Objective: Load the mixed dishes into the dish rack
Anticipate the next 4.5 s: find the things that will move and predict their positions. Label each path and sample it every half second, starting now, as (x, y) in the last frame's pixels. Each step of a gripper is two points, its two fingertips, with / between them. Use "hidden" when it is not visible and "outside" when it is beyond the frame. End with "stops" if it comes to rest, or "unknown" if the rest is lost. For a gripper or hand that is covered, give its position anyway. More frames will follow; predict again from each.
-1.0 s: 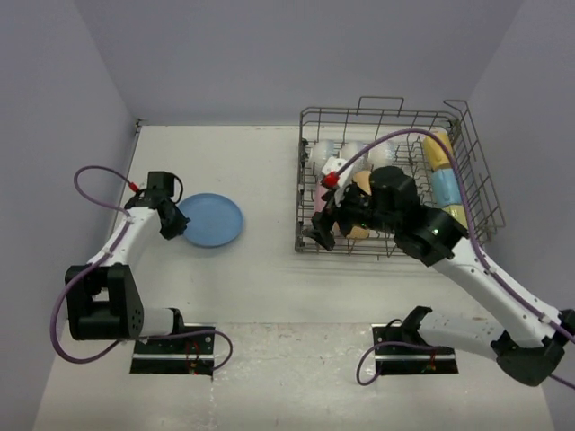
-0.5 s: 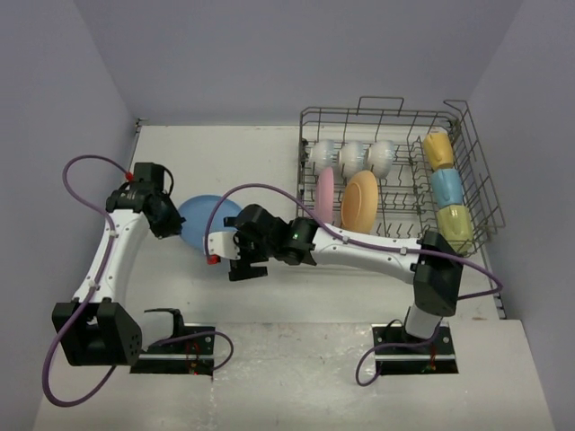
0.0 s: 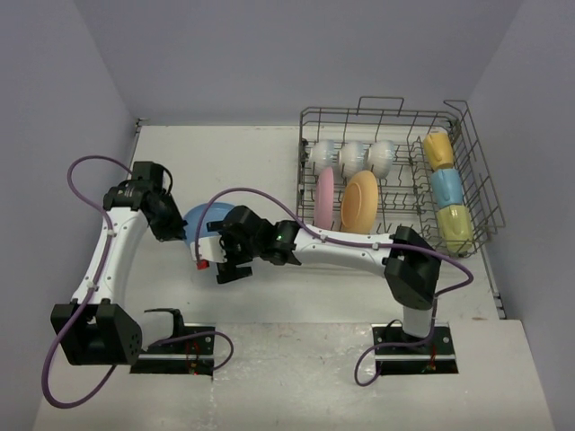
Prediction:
blue plate: (216, 227) (217, 223) (269, 179) (386, 118) (412, 177) (408, 184) (403, 196) (400, 203) (394, 206) (394, 206)
robot's left gripper: (185, 236)/(185, 236) (184, 235)/(184, 235) (174, 202)/(201, 187) (181, 201)/(206, 187) (188, 200)/(213, 187) (192, 200)/(217, 188) (194, 201)/(219, 190) (194, 202)/(219, 191) (192, 204)/(218, 194) (183, 207)/(210, 197)
robot's right gripper: (228, 269)/(221, 235) (222, 250)/(222, 248) (240, 203)/(241, 200) (399, 124)/(401, 124) (414, 176)/(415, 177) (410, 183)/(411, 183) (404, 192)/(405, 192) (403, 199)/(405, 200) (401, 193)/(420, 203) (433, 170)/(464, 182)

